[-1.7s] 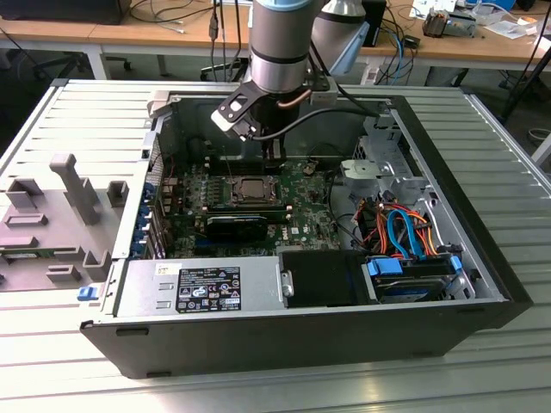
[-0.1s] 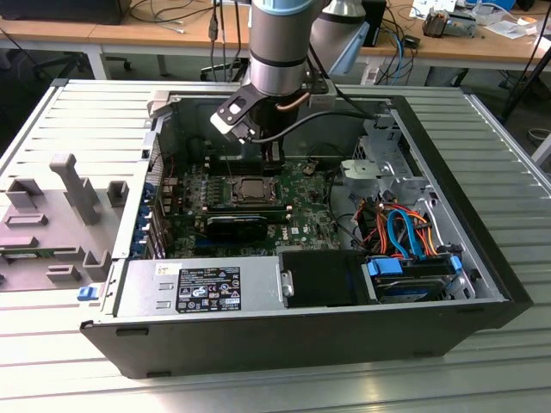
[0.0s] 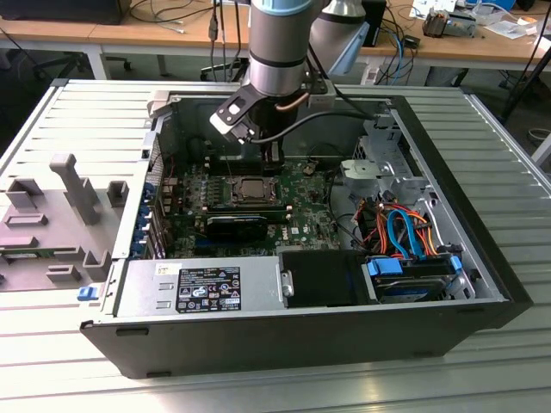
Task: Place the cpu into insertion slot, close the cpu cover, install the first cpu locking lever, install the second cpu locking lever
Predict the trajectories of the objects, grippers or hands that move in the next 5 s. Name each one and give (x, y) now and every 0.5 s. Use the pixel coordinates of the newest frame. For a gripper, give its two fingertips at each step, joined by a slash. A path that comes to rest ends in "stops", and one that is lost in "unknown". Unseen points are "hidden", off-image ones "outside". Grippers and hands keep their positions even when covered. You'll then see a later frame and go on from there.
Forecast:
gripper: (268, 176)/(268, 176) (266, 176)/(266, 176) (265, 177)/(265, 176) (264, 178)/(264, 178) (262, 179)/(262, 179) (260, 180)/(260, 179) (259, 180)/(259, 180) (258, 180)/(258, 180) stops

